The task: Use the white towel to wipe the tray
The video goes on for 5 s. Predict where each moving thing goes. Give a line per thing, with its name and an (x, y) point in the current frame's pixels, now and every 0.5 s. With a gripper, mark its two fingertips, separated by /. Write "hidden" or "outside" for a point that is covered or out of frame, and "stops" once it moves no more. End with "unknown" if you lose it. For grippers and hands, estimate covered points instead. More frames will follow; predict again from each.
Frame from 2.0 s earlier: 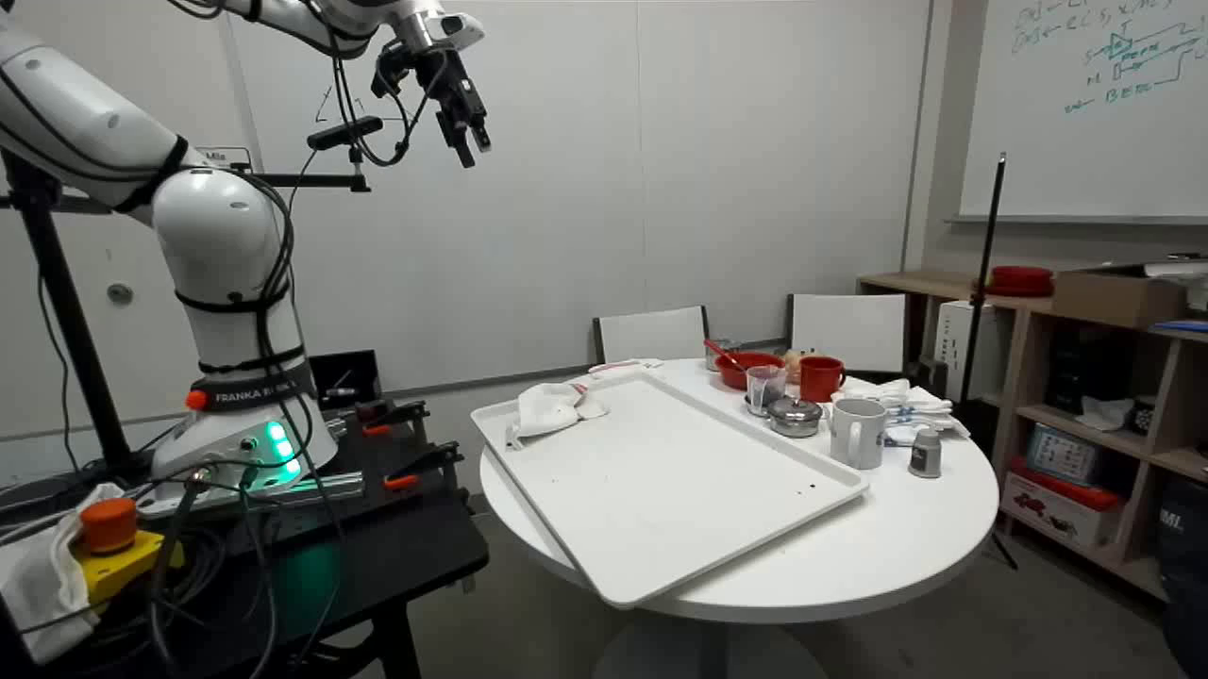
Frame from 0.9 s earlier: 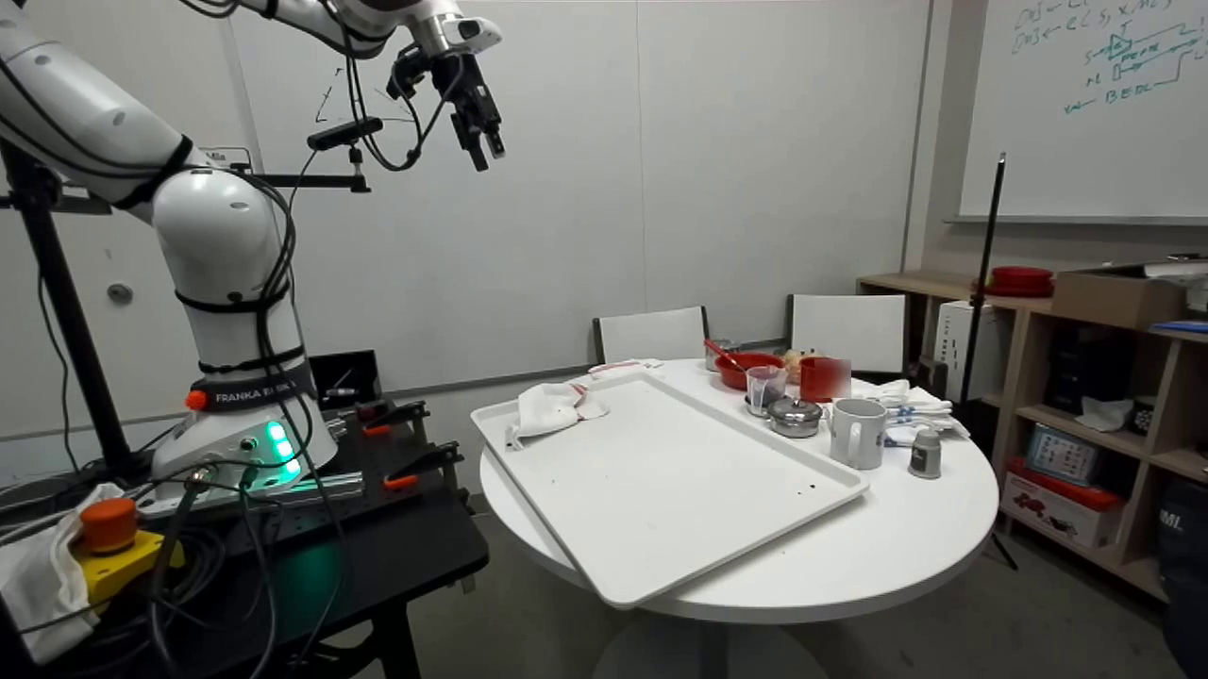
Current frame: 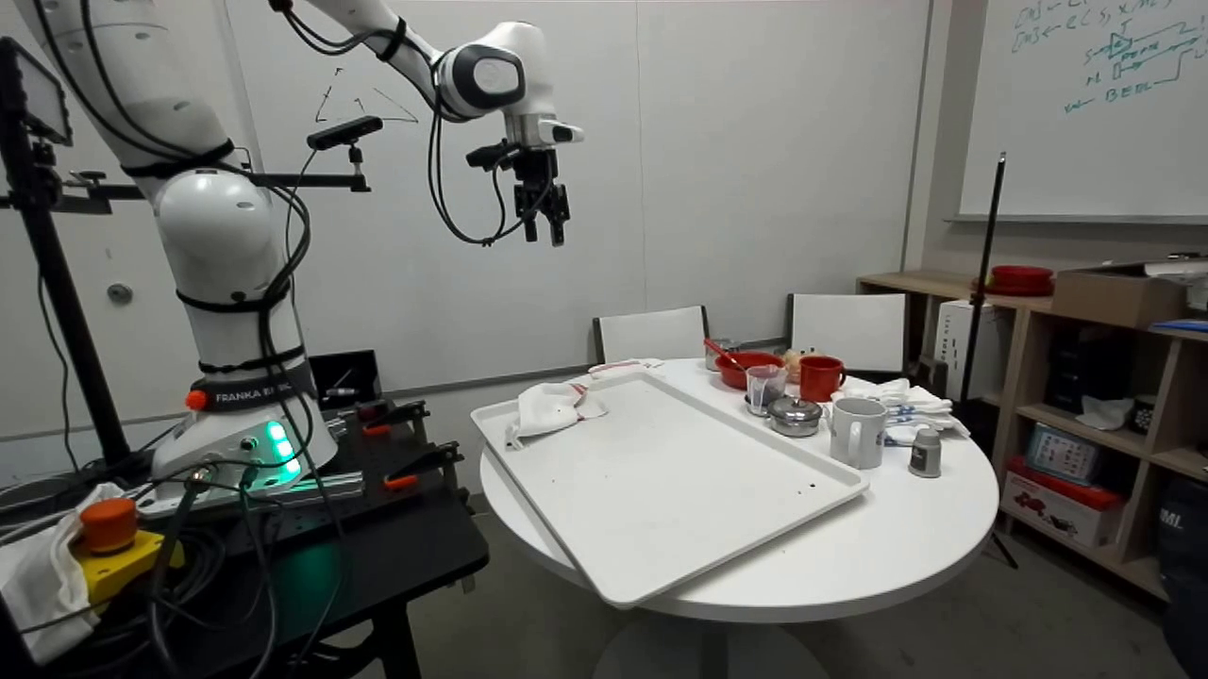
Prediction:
gripper: (560, 246)/(535, 242) (580, 286)/(558, 281) (583, 310)/(565, 300) (567, 336)/(552, 323) (564, 333)/(548, 320) (562, 330)/(546, 318) (565, 360)/(549, 347) (562, 399)/(542, 386) (553, 396)/(528, 386) (553, 396)/(528, 388) (566, 410)/(541, 402)

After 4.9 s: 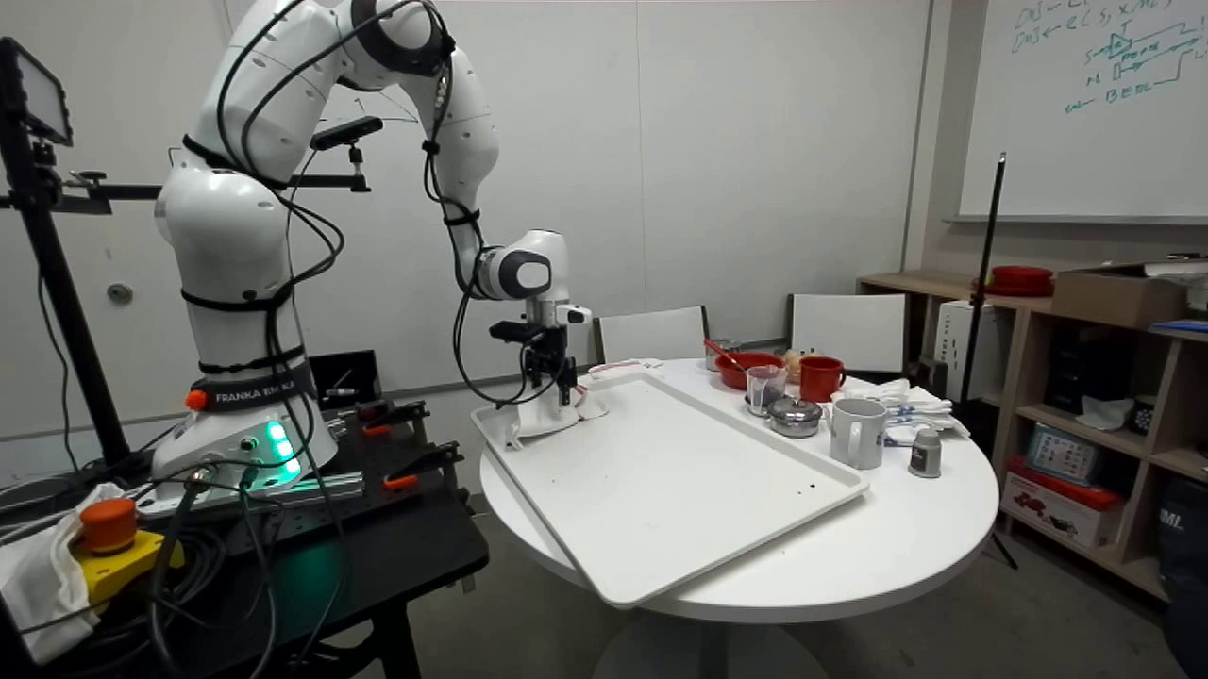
white towel with red stripes: (555, 409) (555, 411) (556, 411) (558, 408) (567, 389) (590, 363) (621, 344) (656, 334) (675, 333) (697, 336) (729, 353)
gripper: (564, 406)/(539, 398) (564, 416)/(540, 409) (557, 418)/(548, 415) (558, 412)/(556, 411) (572, 378)/(570, 378) (607, 345)/(605, 344) (637, 330)/(635, 329) (665, 316)/(665, 313) (676, 317)/(676, 314) (688, 319)/(689, 316) (732, 327)/(733, 325)

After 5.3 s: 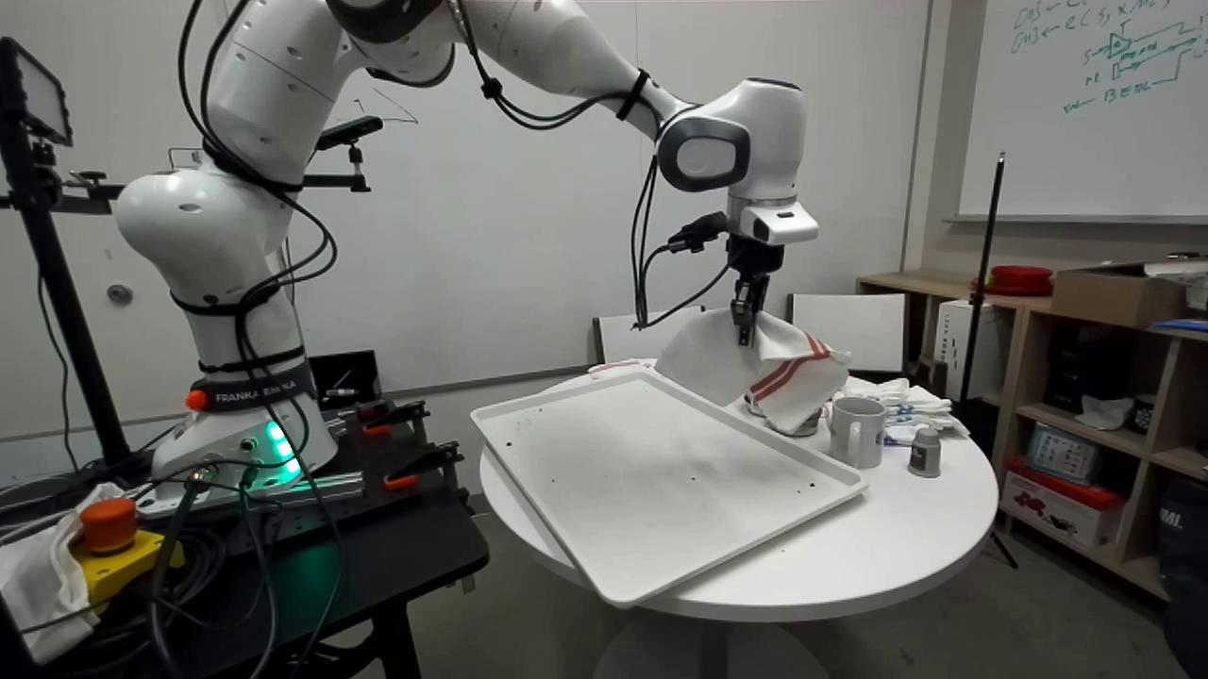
white towel with red stripes: (751, 368) (772, 396) (775, 417) (775, 436) (768, 444) (772, 453) (793, 458) (800, 457) (798, 461) stops
gripper: (745, 348)/(747, 346) (764, 377)/(766, 375) (778, 403)/(780, 401) (768, 425)/(770, 424) (761, 442)/(763, 440) (770, 460)/(773, 458) (805, 460)/(807, 458) (813, 453)/(815, 451) (807, 462)/(809, 460) (804, 477)/(805, 475) (802, 481)/(804, 479)

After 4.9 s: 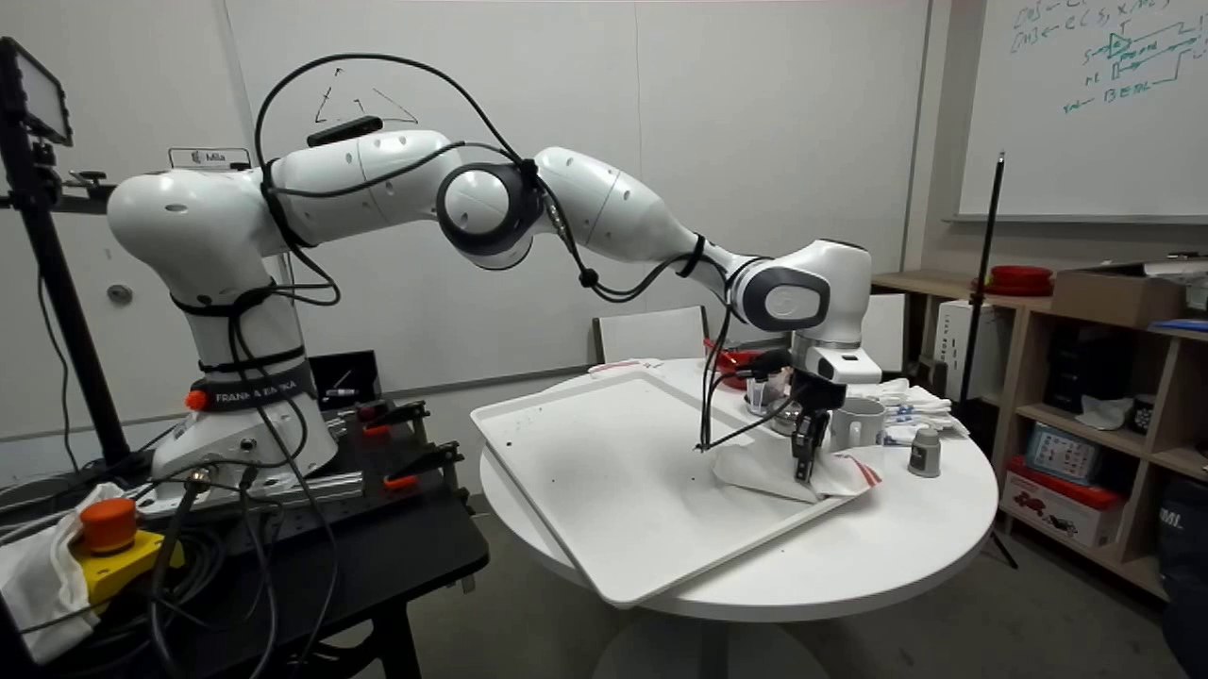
white towel with red stripes: (793, 470) (788, 461) (776, 443) (748, 435) (708, 431) (662, 428) (623, 424) (601, 416) (579, 408) (605, 372) (651, 343)
gripper: (803, 482)/(804, 480) (800, 468)/(801, 466) (788, 446)/(787, 443) (762, 437)/(760, 435) (725, 433)/(723, 432) (679, 429)/(677, 428) (616, 426)/(613, 425) (584, 414)/(581, 414) (580, 392)/(577, 392) (615, 353)/(612, 353) (662, 320)/(660, 320)

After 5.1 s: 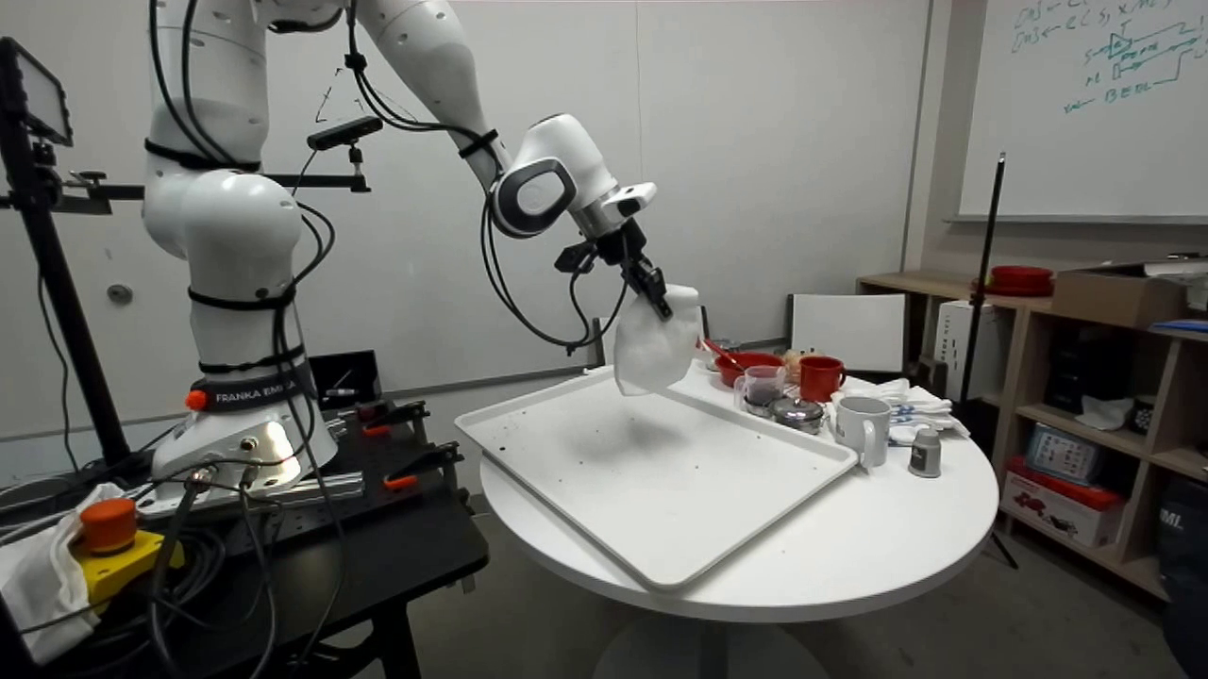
white towel with red stripes: (657, 339) (697, 356) (735, 376) (756, 425) (738, 441) (733, 449) (745, 449) (752, 450) (756, 452) (755, 451) (745, 450)
gripper: (669, 317)/(667, 317) (719, 307)/(717, 305) (758, 362)/(758, 360) (777, 412)/(777, 410) (758, 435)/(758, 433) (751, 445)/(751, 443) (769, 446)/(768, 444) (772, 451)/(771, 449) (776, 453)/(775, 452) (770, 452)/(768, 450) (754, 447)/(751, 446)

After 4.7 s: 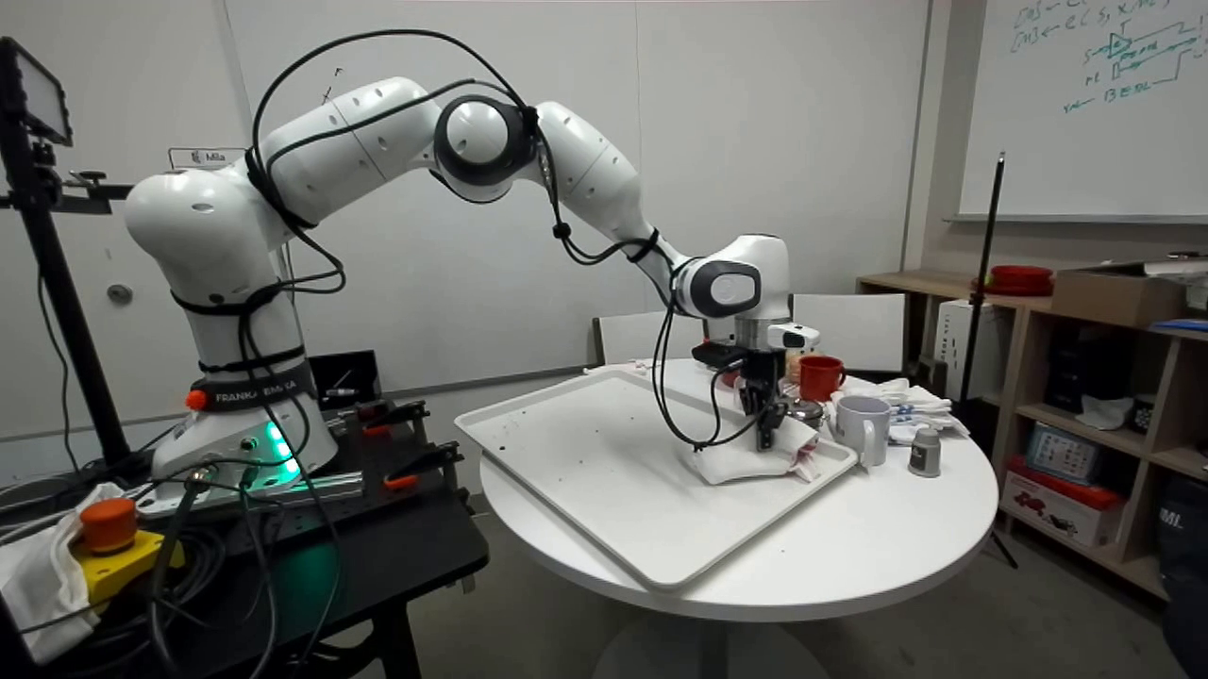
white towel with red stripes: (753, 451) (740, 449) (707, 442) (662, 437) (627, 432) (600, 427) (579, 425) (562, 424) (546, 424) stops
gripper: (764, 451)/(762, 449) (747, 446)/(744, 445) (706, 437)/(703, 436) (658, 428)/(654, 428) (623, 420)/(620, 421) (596, 415)/(592, 416) (573, 415)/(570, 416) (557, 417)/(553, 417) (540, 420)/(537, 421) stops

